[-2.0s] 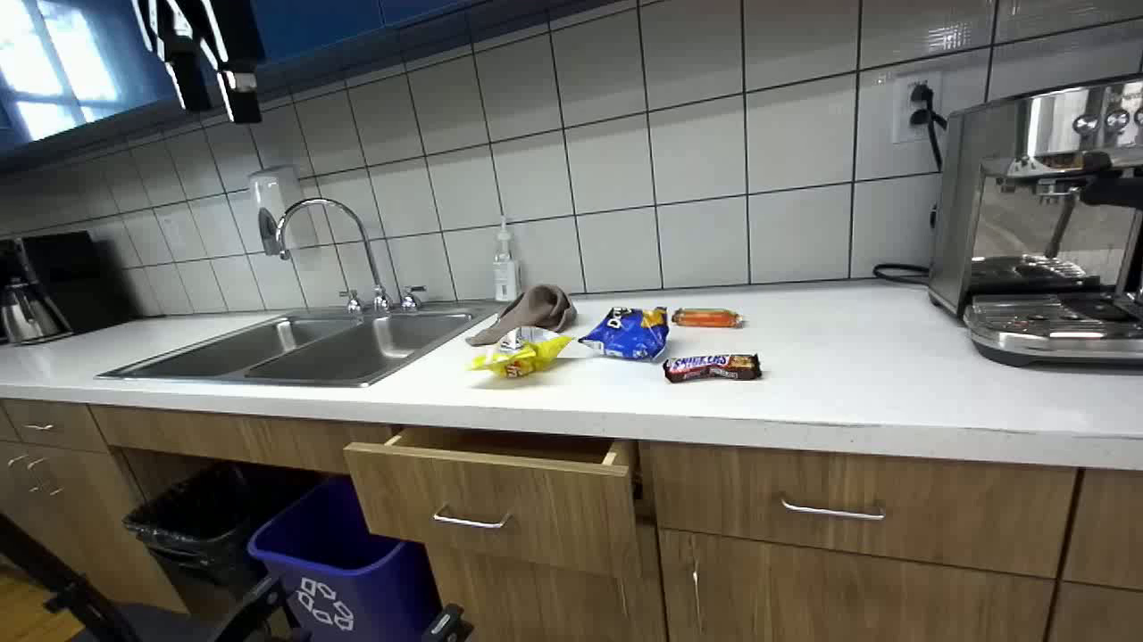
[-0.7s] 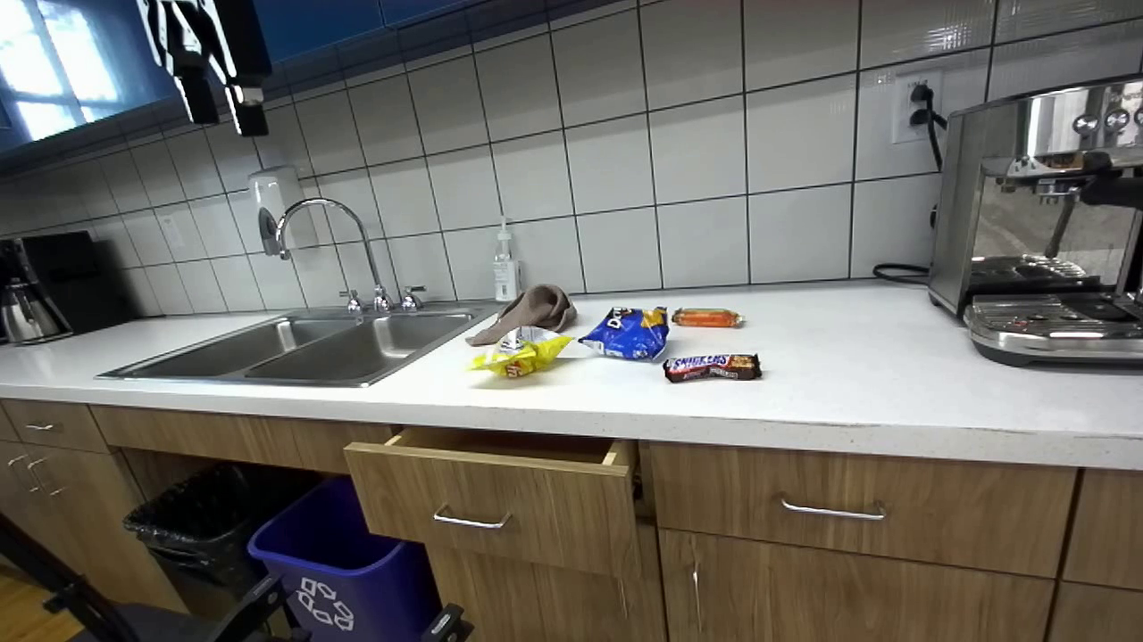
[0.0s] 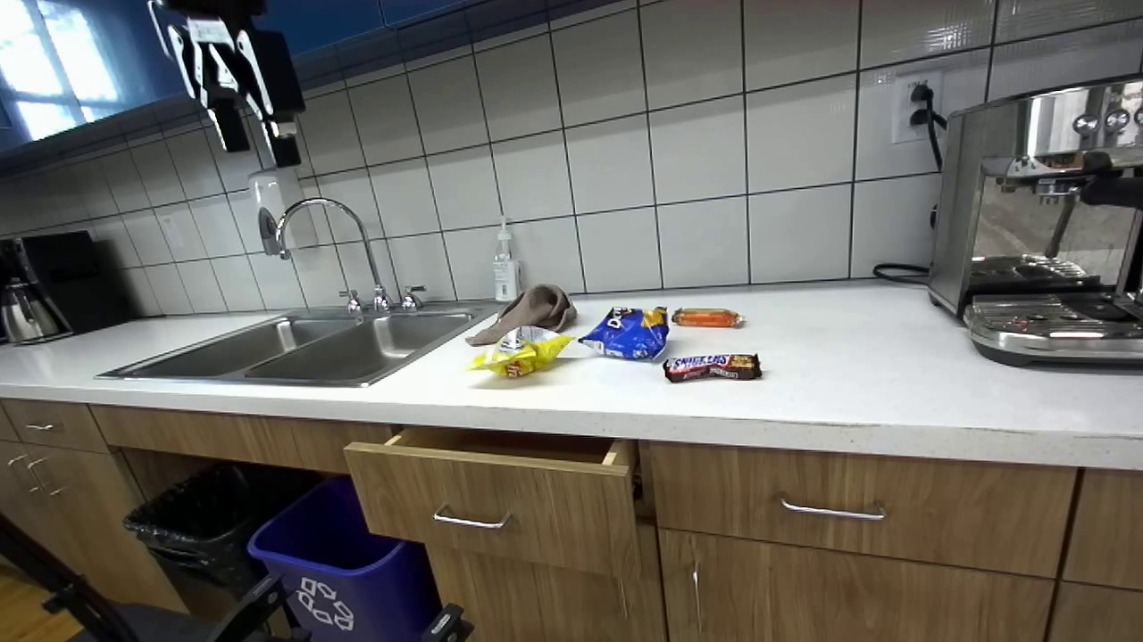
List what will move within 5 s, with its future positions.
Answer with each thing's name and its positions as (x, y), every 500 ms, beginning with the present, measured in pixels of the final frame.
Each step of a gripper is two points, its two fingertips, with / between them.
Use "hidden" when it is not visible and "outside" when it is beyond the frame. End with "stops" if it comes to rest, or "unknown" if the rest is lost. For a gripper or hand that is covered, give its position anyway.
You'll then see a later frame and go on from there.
gripper: (294, 164)/(243, 152) (318, 196)/(261, 184) (341, 222)/(277, 212) (369, 245)/(301, 235) (398, 265)/(331, 257) (417, 294)/(351, 286) (434, 322)/(369, 314) (455, 350)/(392, 342) (470, 374)/(410, 367) (482, 398)/(422, 392) (491, 418)/(431, 415)

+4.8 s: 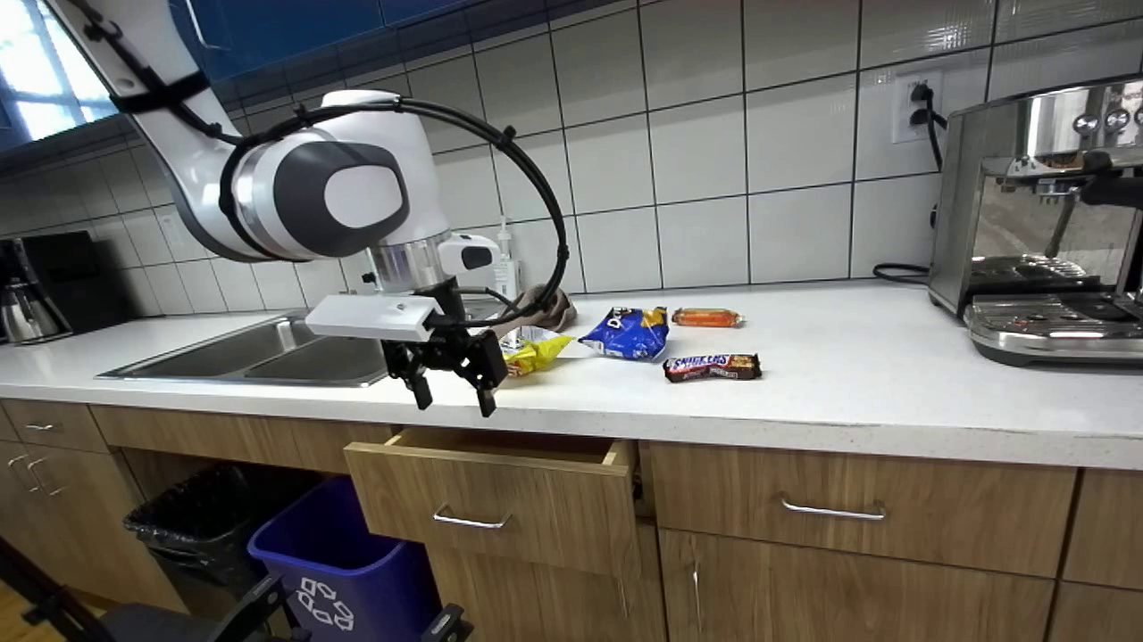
wooden drawer with metal handle: (498, 496) (498, 496) (498, 496) (498, 496) (498, 496) (498, 496) (497, 497) (493, 504) (486, 513) (477, 523) (471, 530)
gripper: (488, 411)/(427, 407) (497, 425)/(436, 424) (508, 432)/(450, 431) (517, 441)/(461, 439) (521, 447)/(466, 444) (522, 457)/(468, 454) (524, 460)/(469, 457) (520, 469)/(463, 466) (511, 484)/(452, 482) (500, 504)/(438, 501) (499, 511)/(436, 507)

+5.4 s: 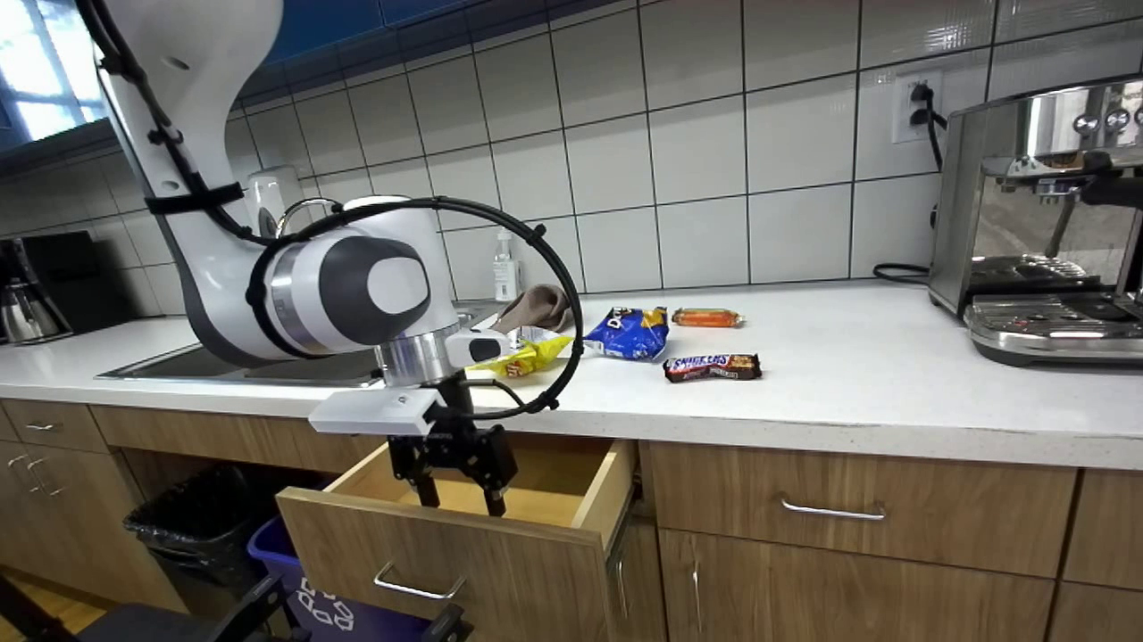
gripper: (496, 515)/(433, 512) (492, 521)/(427, 519) (485, 513)/(421, 510) (470, 469)/(407, 464) (472, 409)/(413, 402) (478, 368)/(423, 361) (482, 339)/(428, 334) (488, 326)/(437, 322) (501, 329)/(454, 325) (514, 331)/(470, 327) (524, 332)/(482, 327)

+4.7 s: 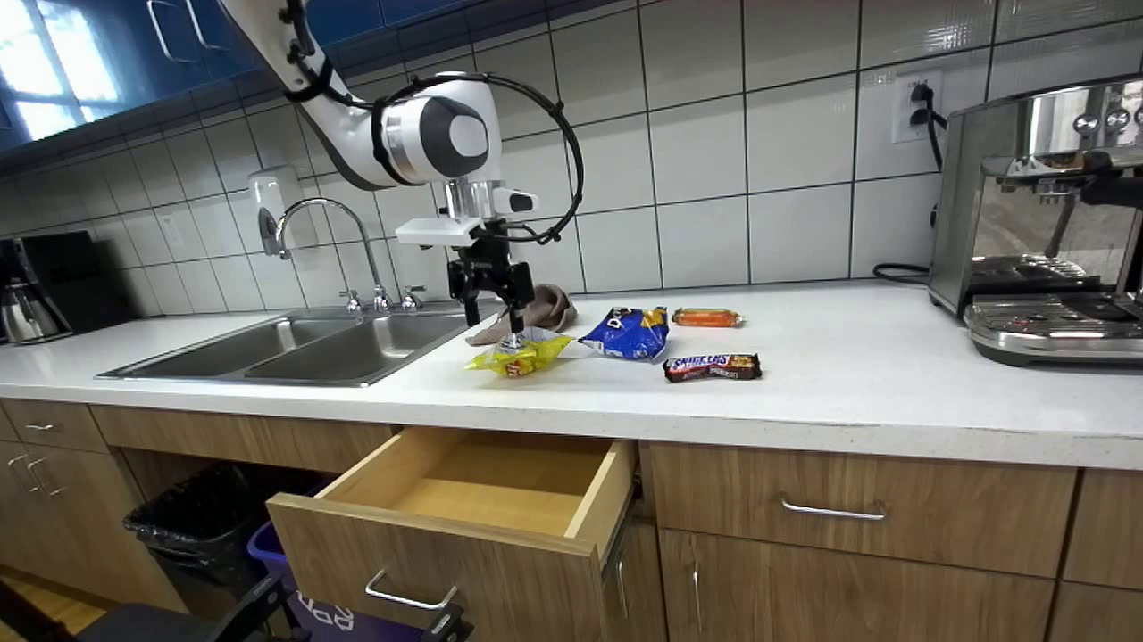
yellow chip bag: (520, 353) (520, 354) (520, 355) (520, 355) (517, 355) (511, 355) (506, 354) (505, 350) (504, 341) (495, 335) (469, 344)
gripper: (518, 332)/(475, 327) (528, 331)/(487, 326) (533, 336)/(493, 331) (534, 333)/(494, 328) (534, 333)/(494, 328) (530, 337)/(500, 333) (518, 338)/(511, 337) (515, 337)/(515, 337) (515, 324)/(515, 324) (507, 315)/(507, 315) (489, 319)/(488, 319)

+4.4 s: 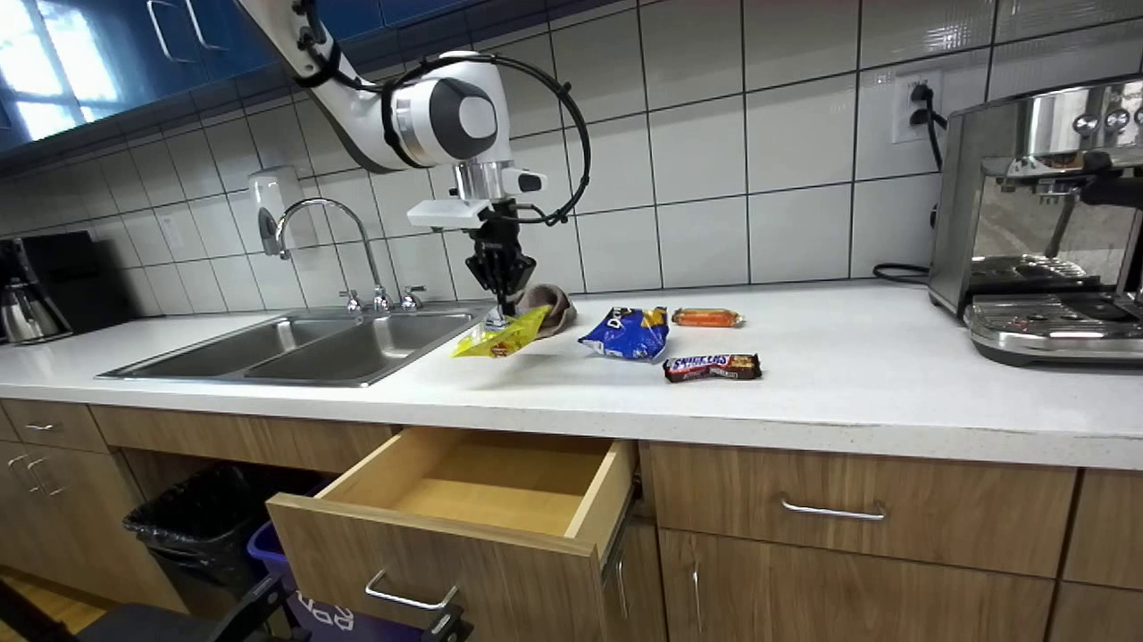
yellow chip bag: (500, 333) (474, 342) (448, 351) (417, 364) (374, 390) (348, 413) (346, 424) (359, 432) (372, 440) (383, 444) (406, 464)
gripper: (510, 316)/(509, 316) (493, 317)/(493, 317) (470, 327)/(469, 327) (432, 342)/(431, 342) (391, 366)/(390, 366) (365, 387)/(365, 387) (365, 398)/(364, 398) (374, 413)/(373, 413) (387, 417)/(387, 417) (402, 421)/(401, 421) (410, 420)/(407, 419)

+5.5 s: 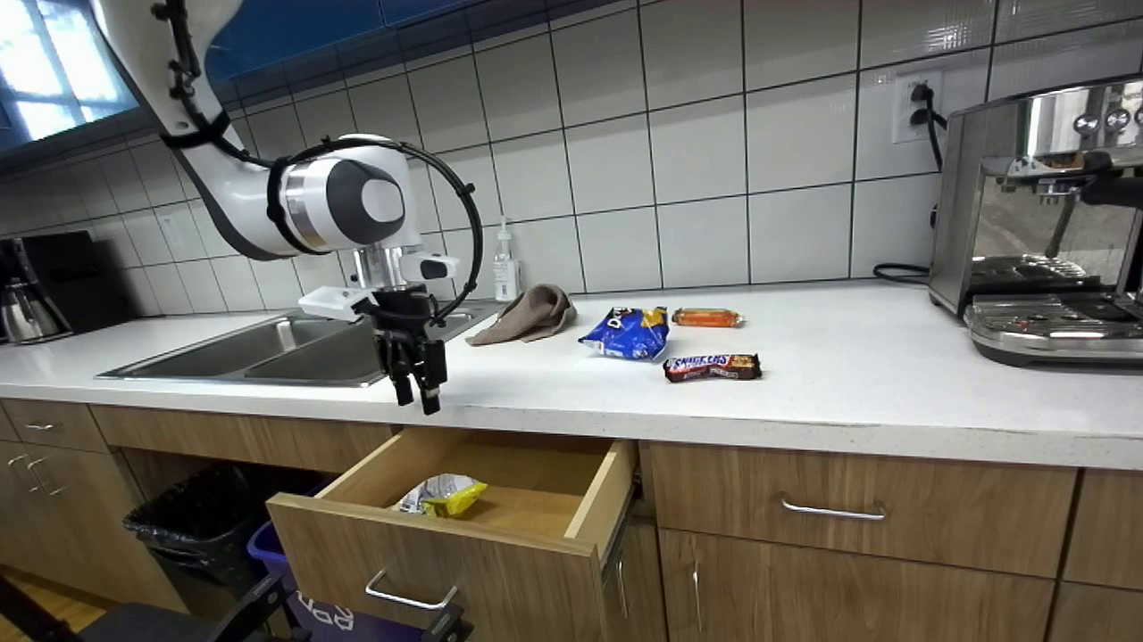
gripper: (432, 412)/(407, 405) (447, 385)/(412, 376) (467, 360)/(432, 351) (491, 336)/(458, 325) (517, 313)/(485, 301) (550, 307)/(521, 292) (581, 306)/(555, 290) (604, 309)/(582, 291) (624, 311)/(604, 292) (637, 310)/(619, 291) (639, 315)/(623, 296)

